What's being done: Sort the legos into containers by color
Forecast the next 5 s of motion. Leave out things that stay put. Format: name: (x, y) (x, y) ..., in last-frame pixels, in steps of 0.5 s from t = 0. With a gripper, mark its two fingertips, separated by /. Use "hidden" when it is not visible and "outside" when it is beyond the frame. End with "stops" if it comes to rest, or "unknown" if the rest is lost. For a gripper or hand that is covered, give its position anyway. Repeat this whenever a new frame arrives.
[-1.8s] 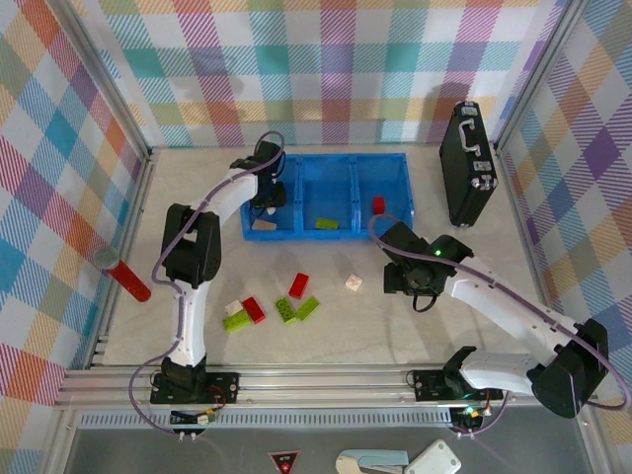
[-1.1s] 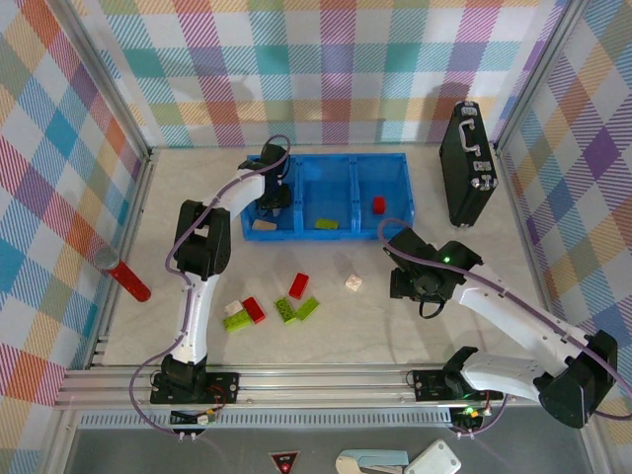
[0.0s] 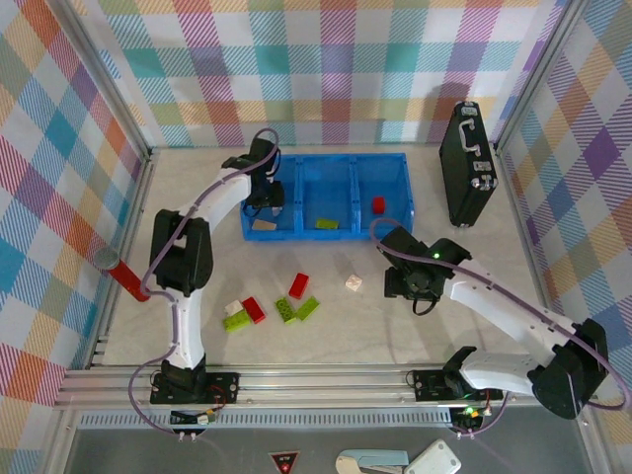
red lego brick: (298, 285) (298, 285) (298, 285) (298, 285) (298, 285) (298, 285) (298, 285) (298, 285) (298, 285) (315, 283) (337, 279)
robot's left gripper: (265, 203)/(276, 202) (241, 217)/(253, 215) (202, 228)/(214, 225) (198, 243)/(210, 240) stops
robot's right gripper: (395, 288)/(422, 289) (368, 277)/(393, 277) (322, 273)/(346, 270) (301, 278)/(324, 274) (293, 283)/(316, 284) (290, 285)/(310, 288) (289, 286)/(307, 289) (290, 287)/(306, 290) (292, 287)/(304, 289) (291, 282)/(302, 283) (301, 276)/(313, 274)

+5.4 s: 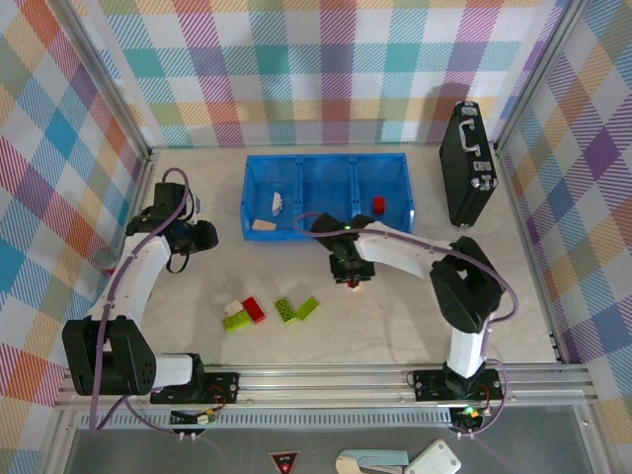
red lego brick: (354, 276) (386, 270) (393, 238) (390, 206) (389, 198) (390, 199) (392, 201) (398, 205) stops
robot's left gripper: (199, 242)/(210, 239) (199, 242)/(211, 239) (199, 242)/(211, 239) (199, 242)/(211, 239) (200, 243)/(212, 240) (200, 244)/(212, 241) (200, 244)/(212, 241) (200, 244)/(212, 241) (204, 245)/(215, 242) (219, 251)/(231, 249) (233, 267)/(247, 265)
robot's right gripper: (347, 277)/(359, 276) (392, 276)/(404, 276) (384, 241)/(396, 241) (385, 206)/(397, 207) (382, 199)/(394, 198) (384, 200)/(397, 200) (382, 198)/(399, 198) (382, 196)/(399, 196) (386, 196)/(404, 197) (395, 220)/(413, 222) (399, 241)/(417, 243)

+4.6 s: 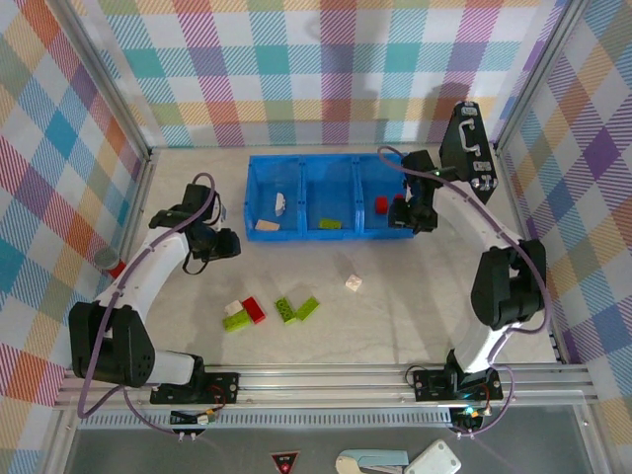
green lego brick: (285, 310) (285, 310) (285, 310) (285, 310) (285, 310) (285, 310) (286, 310) (286, 309) (292, 290) (301, 256) (324, 225)
robot's left gripper: (222, 253)/(235, 251) (234, 277)/(249, 274) (250, 297)/(266, 293) (269, 300)/(289, 296) (277, 307)/(297, 303) (281, 308)/(296, 305) (282, 309)/(295, 307) (283, 308)/(293, 307) (289, 289)/(300, 288) (298, 253)/(309, 253) (322, 222)/(332, 221)
robot's right gripper: (396, 225)/(415, 227) (399, 244)/(417, 247) (398, 250)/(416, 253) (399, 252)/(418, 254) (401, 256)/(420, 258) (402, 255)/(421, 257) (403, 257)/(421, 259) (403, 257)/(421, 259) (406, 257)/(425, 259) (415, 259)/(434, 262) (422, 263)/(442, 266)

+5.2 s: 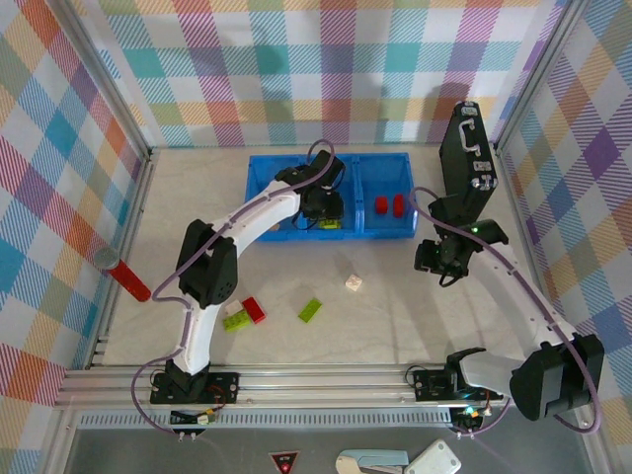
green lego brick: (328, 215) (340, 205) (339, 210) (342, 212) stops
robot's left gripper: (326, 214)/(336, 213) (337, 203)/(347, 201) (340, 210)/(350, 207) (339, 210)/(351, 207) (340, 208)/(351, 205) (338, 188)/(350, 185) (313, 213)/(326, 211) (274, 238)/(290, 237) (232, 248)/(248, 246) (215, 253)/(232, 251) (214, 253)/(230, 251)
robot's right gripper: (424, 263)/(444, 267) (425, 265)/(446, 269) (427, 268)/(448, 271) (428, 269)/(449, 272) (425, 269)/(445, 273) (416, 270)/(436, 274) (397, 272)/(416, 274) (371, 278)/(390, 279) (355, 279)/(374, 284) (348, 277)/(365, 284) (345, 279)/(360, 286)

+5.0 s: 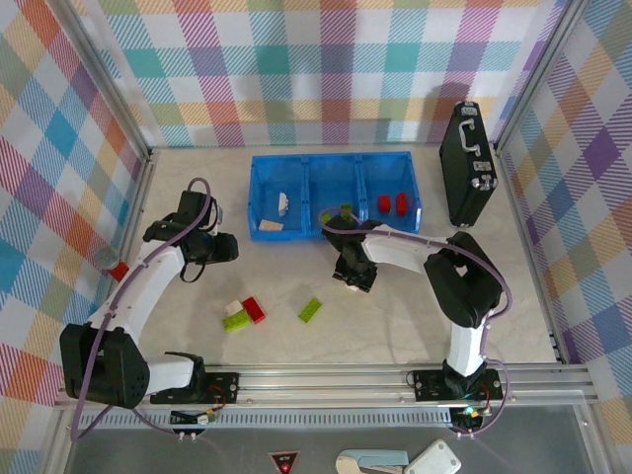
robot's left gripper: (214, 253)/(230, 251) (214, 253)/(230, 251) (212, 253)/(228, 250) (211, 252)/(226, 250) (208, 251)/(224, 248) (207, 250)/(223, 248) (207, 250)/(223, 247) (208, 249)/(224, 246) (208, 249)/(224, 247) (201, 250)/(217, 246) (193, 250)/(208, 244)
robot's right gripper: (345, 279)/(360, 286) (345, 282)/(357, 287) (331, 275)/(343, 280) (299, 265)/(310, 267) (285, 253)/(296, 253) (272, 232)/(284, 232) (278, 225)/(290, 224) (276, 222)/(289, 221) (276, 222)/(290, 221) (274, 231)/(288, 228) (259, 275)/(273, 270)

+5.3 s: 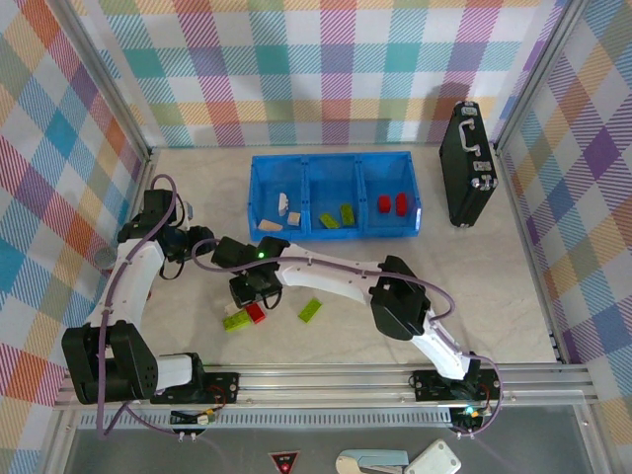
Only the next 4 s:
red lego brick: (254, 310) (254, 310) (255, 310) (256, 310) (259, 307) (290, 290) (328, 272) (359, 259) (389, 246)
robot's right gripper: (245, 297)/(261, 290) (248, 308)/(265, 300) (247, 311)/(263, 303) (249, 311)/(263, 305) (252, 308)/(263, 303) (280, 289)/(290, 285) (349, 273)/(360, 272) (383, 272)/(394, 272) (383, 244)/(394, 244)

